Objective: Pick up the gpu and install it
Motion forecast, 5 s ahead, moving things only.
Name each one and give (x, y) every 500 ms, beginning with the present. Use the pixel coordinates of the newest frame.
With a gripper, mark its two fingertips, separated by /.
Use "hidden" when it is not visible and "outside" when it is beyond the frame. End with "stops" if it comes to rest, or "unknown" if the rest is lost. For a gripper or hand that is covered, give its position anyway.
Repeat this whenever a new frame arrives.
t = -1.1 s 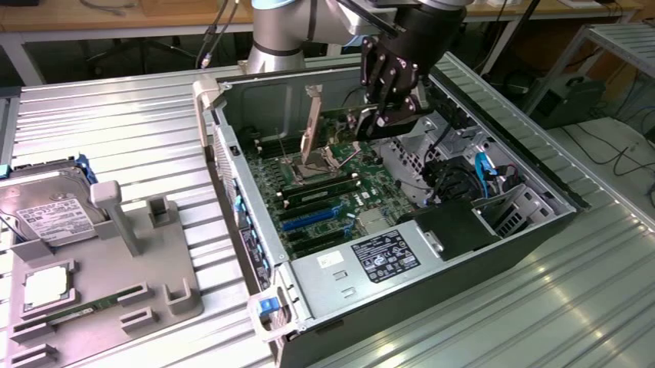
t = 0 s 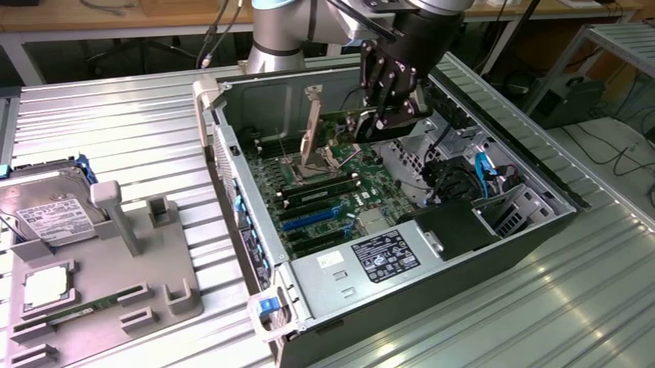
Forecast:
graphics card with metal bracket: (354, 128) (354, 130) (354, 131) (353, 133) (353, 134) (352, 136) (352, 137) (351, 138) stops
gripper: (367, 123)/(372, 133) (366, 126)/(371, 136) (365, 127)/(371, 137) (365, 129)/(371, 139) (365, 130)/(370, 140) (364, 132)/(370, 141) (364, 133)/(369, 143) stops

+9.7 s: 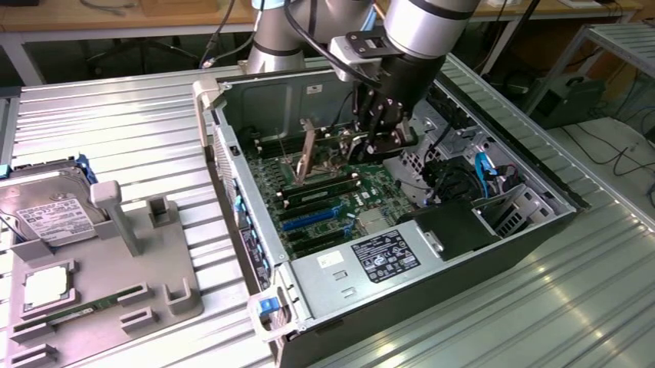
graphics card with metal bracket: (347, 152) (345, 154) (343, 156) (341, 157) (337, 159) (333, 162) (332, 162) (331, 163) (331, 163) (326, 169) (316, 181)
gripper: (359, 146)/(364, 156) (357, 148)/(363, 158) (356, 150)/(362, 160) (354, 152)/(359, 162) (347, 154)/(352, 164) (346, 156)/(351, 166) (345, 157)/(350, 167) (344, 157)/(350, 167) (344, 158)/(349, 167) (343, 158)/(349, 168) (328, 172)/(334, 182)

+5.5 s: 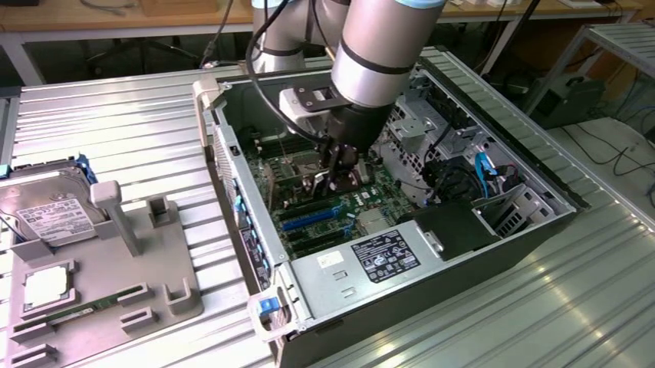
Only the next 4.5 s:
graphics card with metal bracket: (309, 190) (305, 198) (302, 204) (301, 205) stops
gripper: (324, 180)/(329, 190) (320, 191)/(325, 200) (315, 200)/(320, 209) (314, 200)/(319, 209) (314, 200)/(318, 210) stops

